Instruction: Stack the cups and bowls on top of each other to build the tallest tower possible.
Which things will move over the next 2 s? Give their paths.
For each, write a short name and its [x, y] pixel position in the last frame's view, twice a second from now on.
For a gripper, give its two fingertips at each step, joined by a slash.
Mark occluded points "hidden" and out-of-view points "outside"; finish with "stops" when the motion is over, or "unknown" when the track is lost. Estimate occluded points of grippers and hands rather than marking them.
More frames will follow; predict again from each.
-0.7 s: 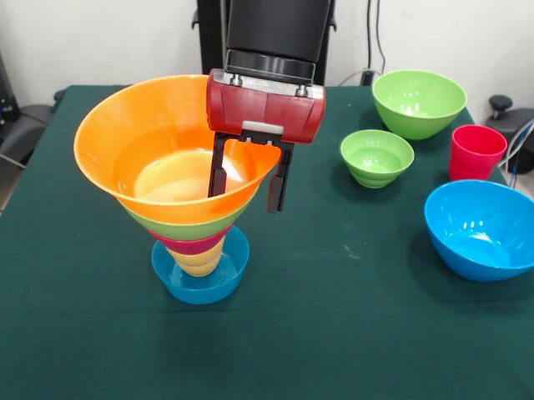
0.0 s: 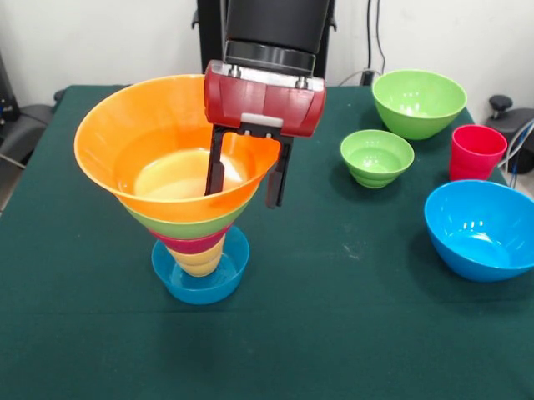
large orange bowl: [178, 148] [187, 138] [245, 102] [260, 103] [272, 107]
green bowl: [185, 190] [189, 174] [236, 136] [236, 141] [243, 143]
small pink bowl: [189, 218] [191, 208] [227, 173] [223, 178] [225, 174]
yellow ribbed cup: [196, 244] [198, 240] [217, 198] [210, 198] [206, 197]
translucent blue bowl: [200, 263] [200, 262] [209, 212] [201, 213] [194, 212]
gripper: [268, 205]/[225, 199] [258, 178]/[212, 171] [249, 159]/[202, 150] [249, 159]/[201, 150] [257, 160]/[209, 152]

